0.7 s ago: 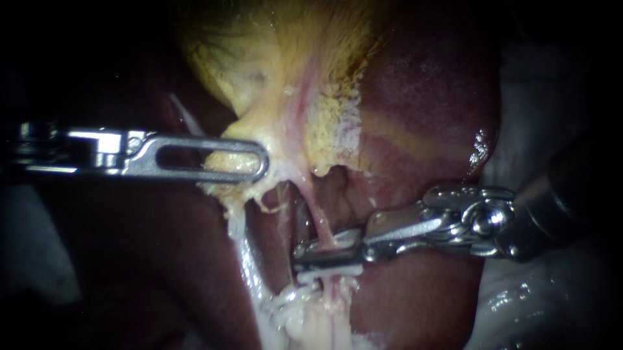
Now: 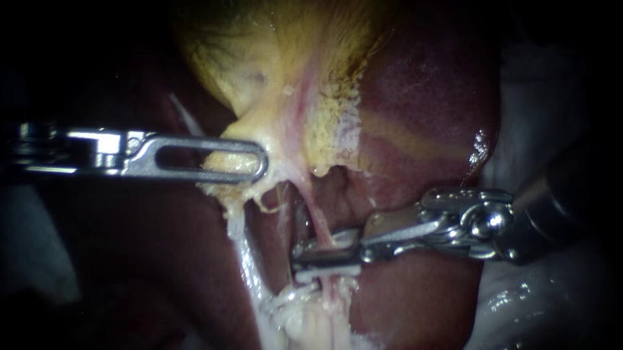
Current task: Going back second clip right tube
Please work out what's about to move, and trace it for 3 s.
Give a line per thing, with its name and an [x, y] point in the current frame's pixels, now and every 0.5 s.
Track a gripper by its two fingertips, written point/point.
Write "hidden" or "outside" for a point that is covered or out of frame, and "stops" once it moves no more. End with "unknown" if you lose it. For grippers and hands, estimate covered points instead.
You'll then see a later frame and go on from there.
white surgical clip: [325, 250] [323, 253] [317, 256] [311, 259] [310, 261] [317, 258] [323, 255]
yellow gallbladder: [282, 83] [282, 83] [282, 83] [281, 83] [282, 83] [289, 84] [296, 83]
left gripper: [268, 162]/[262, 166] [266, 161]/[260, 165] [265, 161]/[259, 165] [264, 161]/[258, 165] [268, 163]/[262, 167] [286, 167]/[280, 171] [302, 168]/[296, 172]
right gripper: [296, 250]/[293, 263] [298, 212]/[292, 267] [324, 194]/[322, 254] [351, 176]/[352, 240] [370, 161]/[374, 228] [376, 155]/[380, 224] [377, 156]/[380, 225]

